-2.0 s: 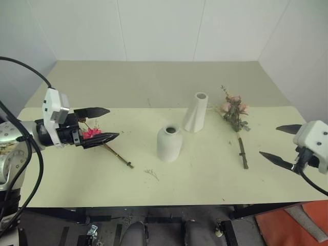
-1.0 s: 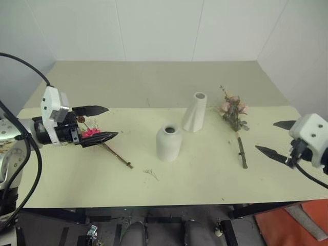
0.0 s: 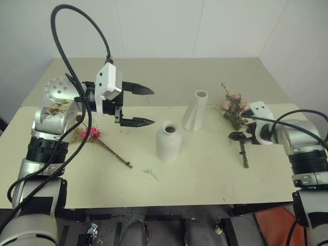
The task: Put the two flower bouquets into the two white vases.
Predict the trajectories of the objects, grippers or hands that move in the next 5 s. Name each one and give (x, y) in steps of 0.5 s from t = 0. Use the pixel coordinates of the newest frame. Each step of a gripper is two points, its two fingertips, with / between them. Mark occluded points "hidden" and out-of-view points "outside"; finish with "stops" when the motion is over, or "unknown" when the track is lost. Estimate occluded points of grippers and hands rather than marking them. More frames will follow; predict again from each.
pale pink rose bouquet: (235, 121) (230, 120) (234, 73) (237, 26) (226, 22) (221, 28) (215, 36) (217, 44) (212, 59) (214, 63) (217, 64)
left gripper: (155, 93)/(155, 122) (150, 98)/(152, 126) (141, 102)/(146, 128) (133, 105)/(140, 130) (132, 105)/(139, 129) (131, 105)/(138, 129) (131, 105)/(138, 129) (130, 105)/(138, 129) (131, 103)/(138, 128) (125, 113)/(128, 130) (116, 128)/(112, 134)
right gripper: (242, 116)/(229, 136) (238, 127)/(235, 132) (235, 83)/(231, 85) (233, 39)/(228, 38) (221, 38)/(216, 37) (215, 49)/(210, 48) (207, 63)/(202, 63) (210, 69)/(194, 71) (209, 80)/(187, 85) (213, 85)/(193, 96) (218, 92)/(202, 109)

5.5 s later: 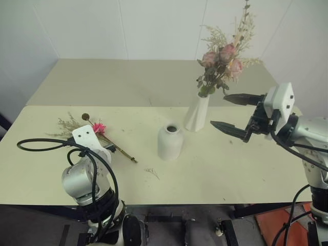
dried bouquet with magenta flowers: (95, 135) (92, 135) (92, 137) (93, 136) (94, 121) (94, 121) (94, 121) (94, 119) (98, 80) (115, 9) (152, 24)
left gripper: (108, 143)/(95, 138) (111, 138)/(97, 136) (116, 136)/(99, 136) (118, 135)/(95, 133) (127, 110)/(97, 107) (121, 117)/(91, 112) (122, 123)/(93, 117) (117, 124)/(100, 120) (110, 84)/(108, 82) (120, 15)/(124, 15) (163, 51)/(165, 54)
right gripper: (223, 98)/(210, 122) (228, 100)/(213, 123) (231, 101)/(215, 124) (234, 101)/(218, 124) (235, 102)/(218, 124) (236, 104)/(219, 125) (236, 104)/(218, 125) (234, 105)/(218, 126) (233, 105)/(216, 126) (235, 104)/(216, 124) (240, 108)/(219, 126)

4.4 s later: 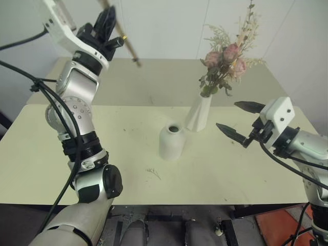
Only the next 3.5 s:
dried bouquet with magenta flowers: (106, 6) (150, 22) (160, 32) (167, 43) (174, 54) (176, 70) (176, 85) (178, 91)
left gripper: (109, 7)/(114, 6) (161, 48)/(163, 50) (170, 67)/(172, 69) (174, 79)/(177, 81) (178, 90)/(181, 93) (169, 102)/(172, 109) (151, 108)/(156, 122) (131, 111)/(137, 127)
right gripper: (234, 104)/(216, 124) (240, 108)/(219, 126) (242, 110)/(220, 127) (238, 115)/(219, 133) (235, 120)/(217, 140) (235, 123)/(218, 143) (236, 125)/(220, 145) (247, 128)/(231, 148)

